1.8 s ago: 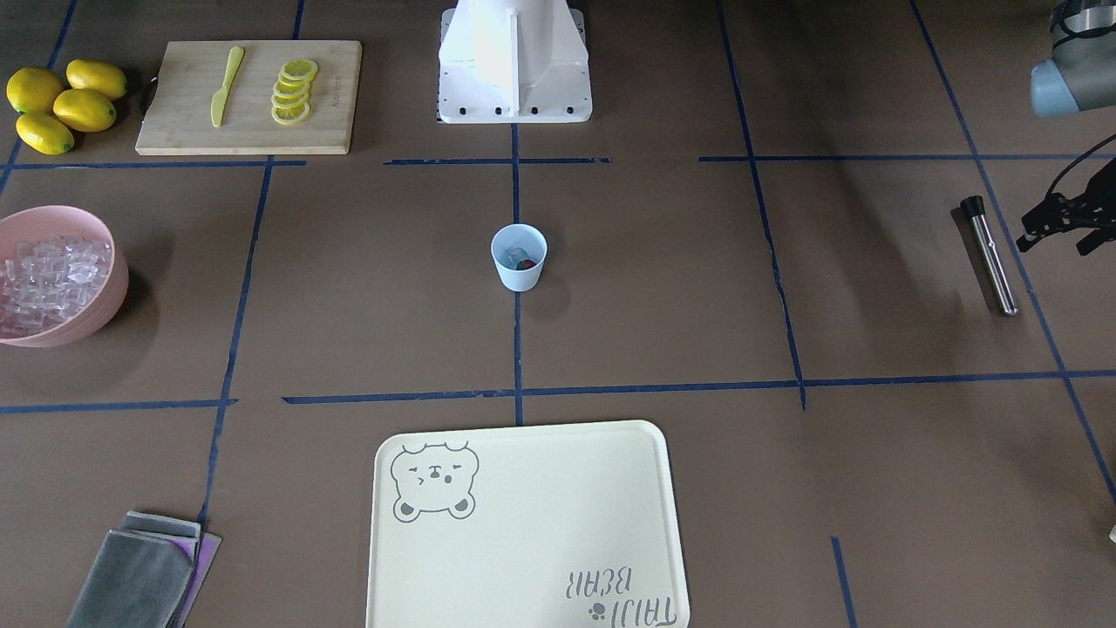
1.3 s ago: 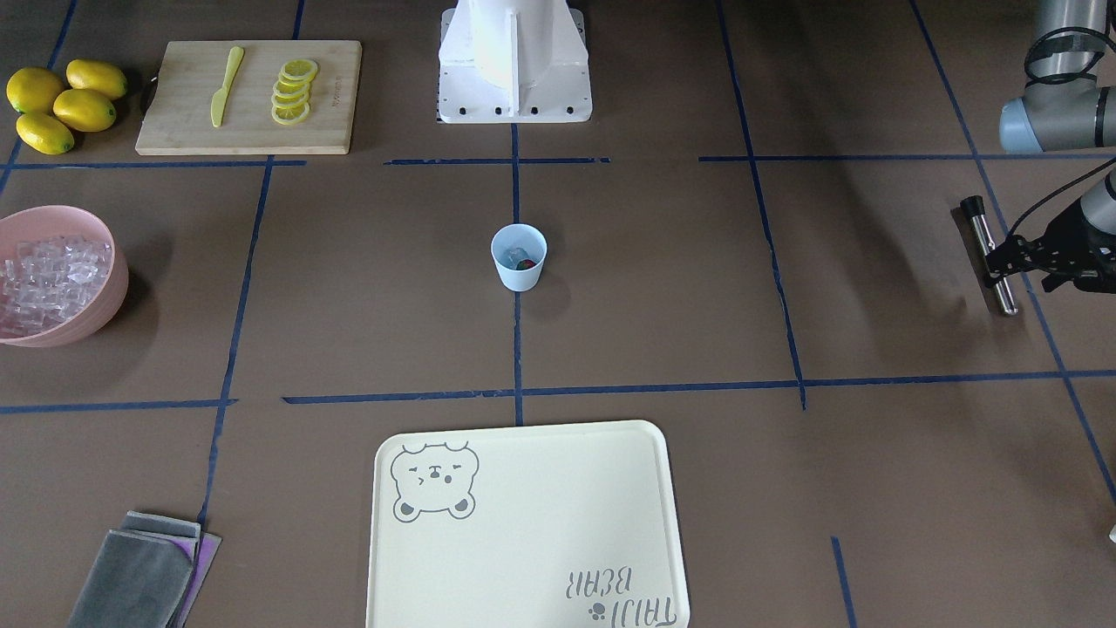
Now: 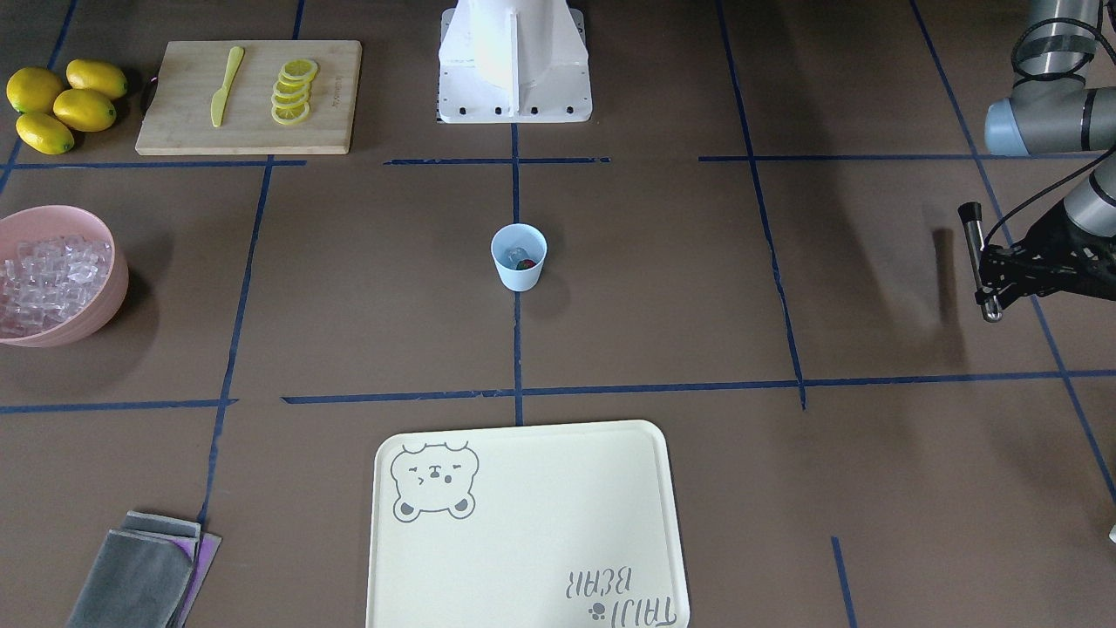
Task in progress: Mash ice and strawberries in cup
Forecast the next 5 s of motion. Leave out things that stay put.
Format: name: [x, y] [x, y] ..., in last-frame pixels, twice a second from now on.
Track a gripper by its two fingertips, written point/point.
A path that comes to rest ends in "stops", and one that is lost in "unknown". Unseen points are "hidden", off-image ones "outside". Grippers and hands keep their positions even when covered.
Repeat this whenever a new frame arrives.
steel muddler with black tip: [980, 260] [924, 294] [755, 248] [654, 221] [577, 202] [500, 184] [503, 194] [506, 205] [503, 209] [498, 212] [508, 221]
robot's left gripper: [997, 305]/[979, 302] [930, 348]/[910, 335] [751, 310]/[736, 290] [558, 235]/[548, 214] [482, 150]/[474, 131] [488, 154]/[481, 136] [499, 176]/[492, 158] [496, 178]/[489, 161] [499, 184]/[492, 167] [496, 193]/[488, 175] [475, 197]/[463, 177]

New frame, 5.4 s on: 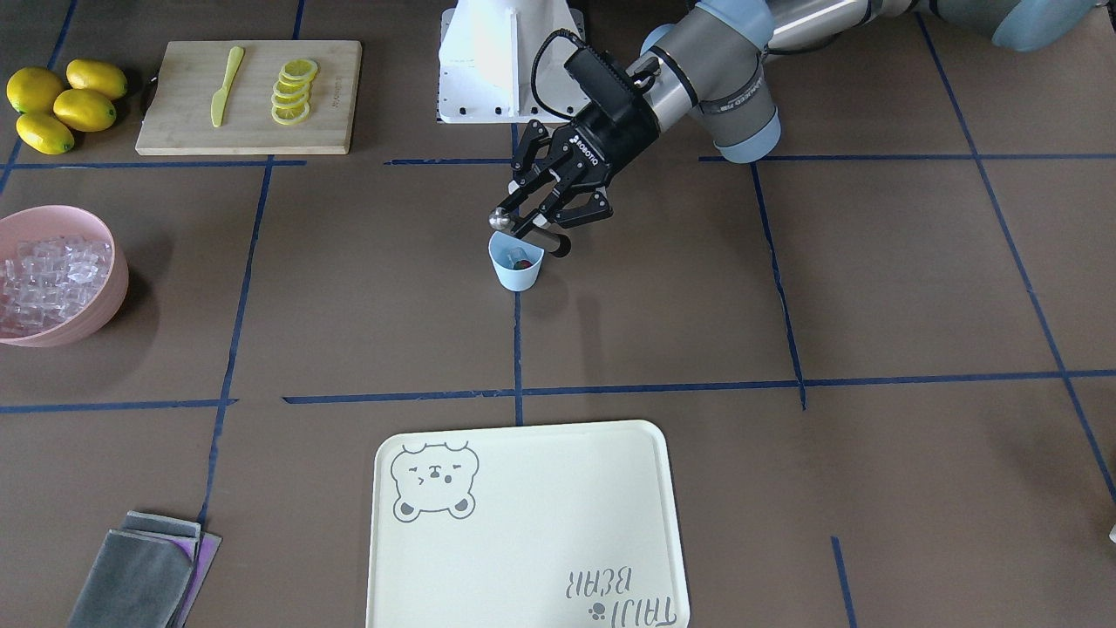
steel muddler with black tip: [530, 234] [592, 227] [654, 220] [747, 215] [873, 213] [999, 211] [993, 230] [985, 249] stops
robot's left gripper: [511, 235]/[497, 217] [558, 238]/[542, 224] [641, 247]/[624, 236] [793, 274]/[772, 268] [967, 271]/[943, 269] [1024, 259]/[1002, 260] [1022, 276]/[1003, 278] [1023, 285]/[999, 287] [1023, 272]/[966, 271] outside/[1092, 232] outside

